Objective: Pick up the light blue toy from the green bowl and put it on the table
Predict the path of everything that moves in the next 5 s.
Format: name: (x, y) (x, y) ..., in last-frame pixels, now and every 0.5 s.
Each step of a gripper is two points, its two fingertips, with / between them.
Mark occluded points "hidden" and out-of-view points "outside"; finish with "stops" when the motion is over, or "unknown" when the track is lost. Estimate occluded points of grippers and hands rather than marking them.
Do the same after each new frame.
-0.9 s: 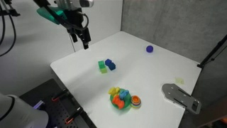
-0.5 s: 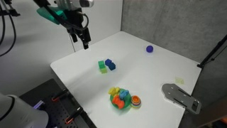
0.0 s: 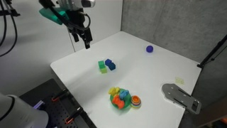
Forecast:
light blue toy: (124, 94) (124, 94) (124, 94) (124, 94) (124, 94) (124, 94) (124, 94) (124, 95) (126, 92) (124, 78) (107, 80)
gripper: (87, 49)/(77, 43) (96, 49)/(87, 42) (109, 63)/(100, 55) (123, 74)/(114, 66) (129, 82)/(120, 74) (128, 92)/(120, 83) (127, 97)/(120, 89) (126, 96)/(123, 93) (125, 93)/(125, 92) (125, 76)/(124, 76) (117, 62)/(113, 60)

